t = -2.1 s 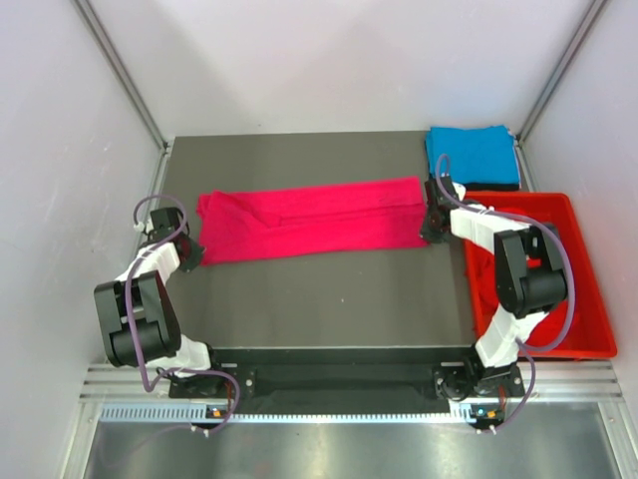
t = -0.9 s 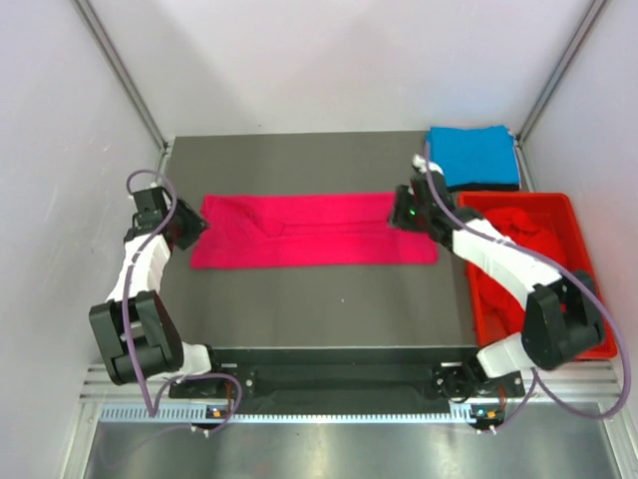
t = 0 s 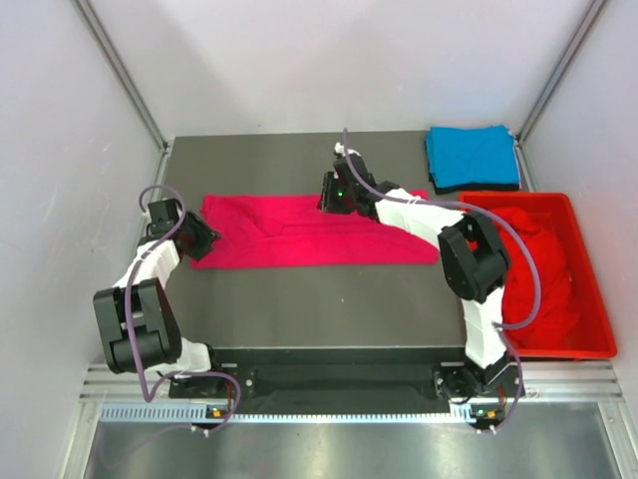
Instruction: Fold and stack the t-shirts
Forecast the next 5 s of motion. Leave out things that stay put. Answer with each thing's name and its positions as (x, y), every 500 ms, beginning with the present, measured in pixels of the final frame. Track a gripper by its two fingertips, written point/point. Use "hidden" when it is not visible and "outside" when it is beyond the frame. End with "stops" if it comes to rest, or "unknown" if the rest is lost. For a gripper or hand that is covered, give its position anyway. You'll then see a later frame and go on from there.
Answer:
robot's left gripper: (213, 247)/(221, 236) (216, 254)/(223, 243) (216, 254)/(223, 244) (215, 256)/(222, 245) (214, 257)/(222, 246) (214, 258)/(221, 247) (213, 260)/(221, 250) (213, 260)/(220, 250) (211, 259)/(219, 249) (207, 251)/(215, 240) (202, 262)/(211, 251)
robot's right gripper: (318, 207)/(325, 207) (265, 212)/(271, 210) (248, 210)/(256, 208) (244, 214)/(251, 212) (246, 215)/(252, 214) (250, 216)/(250, 216) (266, 207)/(266, 207) (268, 202)/(268, 202) (273, 197)/(278, 195) (252, 201)/(253, 201) (270, 218)/(270, 218)

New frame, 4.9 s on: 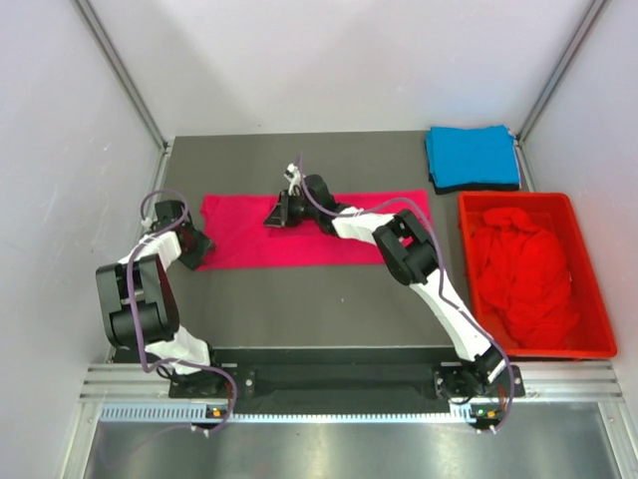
pink t-shirt: (315, 231) (315, 231) (315, 231) (315, 231) (315, 231) (313, 231) (311, 231) (304, 228) stops
robot's left gripper: (203, 262)/(212, 251) (199, 261)/(209, 250) (201, 250)/(211, 240) (198, 262)/(208, 251) (183, 258)/(197, 244) (193, 277)/(202, 262) (190, 263)/(190, 263) (180, 236)/(180, 236) (183, 208)/(183, 208) (186, 195)/(186, 195) (200, 185)/(201, 183)
robot's right gripper: (265, 223)/(265, 223) (276, 210)/(278, 210) (268, 208)/(270, 208) (268, 211)/(270, 211) (280, 205)/(285, 206) (322, 185)/(330, 185) (367, 205)/(378, 205) (383, 200)/(398, 198) (400, 210)/(413, 208) (402, 227)/(408, 226) (410, 251)/(410, 251)

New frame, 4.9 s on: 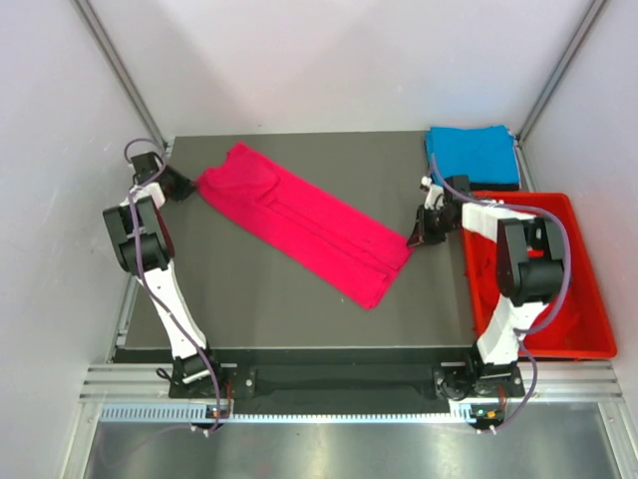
pink t-shirt: (302, 225) (308, 232) (312, 237) (314, 240) (315, 241) (314, 241) (314, 242) (313, 243) (313, 243) (308, 240) (298, 229)
robot's left gripper: (197, 187)/(198, 186) (202, 192)/(209, 185) (221, 208)/(229, 201) (253, 247)/(262, 240) (266, 255)/(275, 247) (277, 253)/(283, 249) (271, 255)/(271, 255) (239, 236)/(253, 226) (227, 211)/(237, 200) (230, 189)/(230, 189) (229, 165)/(229, 165)
robot's right gripper: (409, 246)/(409, 246) (411, 274)/(411, 274) (414, 285)/(415, 285) (415, 287)/(416, 287) (418, 288)/(424, 290) (398, 282)/(403, 282) (361, 319)/(364, 318) (342, 322)/(347, 319) (352, 253)/(360, 251) (363, 253)/(371, 251) (363, 246)/(372, 245)

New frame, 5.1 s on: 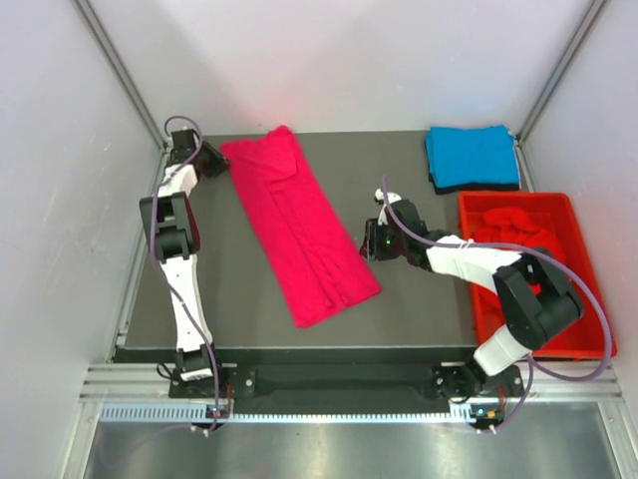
pink t-shirt: (296, 228) (296, 228) (296, 228) (296, 228) (296, 228) (296, 229) (299, 234) (306, 241) stops
robot's left gripper: (227, 166)/(230, 164) (226, 222)/(234, 214) (272, 291)/(282, 284) (286, 314)/(295, 308) (285, 318)/(294, 311) (291, 319)/(292, 318) (287, 324)/(287, 324) (291, 335)/(297, 331) (296, 341)/(304, 338) (304, 336)/(306, 335) (311, 335)/(311, 335)
robot's right gripper: (362, 251)/(371, 250) (364, 272)/(377, 270) (375, 280)/(386, 279) (377, 286)/(381, 286) (379, 288)/(379, 288) (378, 290)/(378, 290) (385, 293)/(385, 293) (392, 303)/(392, 303) stops

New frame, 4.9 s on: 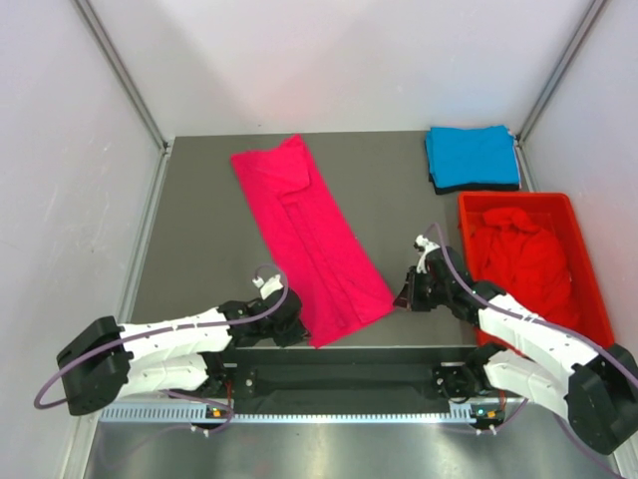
pink t-shirt: (309, 242) (307, 238) (302, 225) (298, 216) (295, 209) (294, 207) (292, 203) stops
robot's left gripper: (310, 335)/(310, 335) (313, 330)/(313, 330) (299, 301)/(299, 301) (283, 264)/(283, 264) (269, 240)/(269, 240) (264, 231)/(264, 231) (260, 217)/(260, 217) (261, 210)/(261, 210) (256, 205)/(256, 205) (237, 205)/(244, 198) (263, 257)/(272, 249)
robot's right gripper: (395, 302)/(395, 302) (390, 289)/(390, 289) (375, 264)/(375, 264) (348, 220)/(348, 220) (329, 200)/(329, 200) (326, 192)/(326, 192) (319, 179)/(319, 179) (320, 177)/(320, 177) (317, 175)/(317, 175) (329, 186)/(342, 189) (348, 216)/(358, 217)

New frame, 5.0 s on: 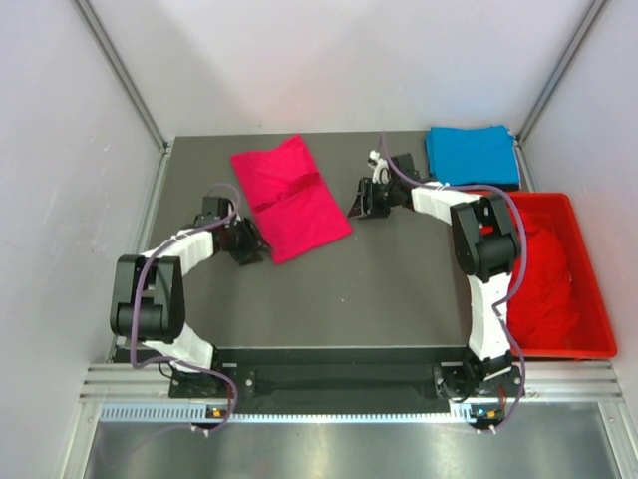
pink t-shirt: (291, 199) (291, 199) (295, 205) (320, 226) stops
robot's left gripper: (263, 257)/(272, 250) (272, 262)/(279, 256) (272, 264)/(272, 264) (264, 272)/(269, 269) (277, 242)/(280, 240) (281, 232)/(284, 231) (282, 219)/(285, 217) (278, 217)/(285, 214) (275, 218)/(283, 218) (277, 218)/(285, 220) (281, 222)/(288, 224)
robot's right gripper: (348, 217)/(358, 217) (345, 228)/(352, 228) (351, 244)/(351, 244) (367, 286)/(371, 286) (375, 268)/(383, 268) (372, 255)/(380, 255) (371, 253)/(379, 253) (366, 223)/(376, 221) (357, 223)/(367, 218) (354, 216)/(363, 209) (352, 217)/(360, 210)

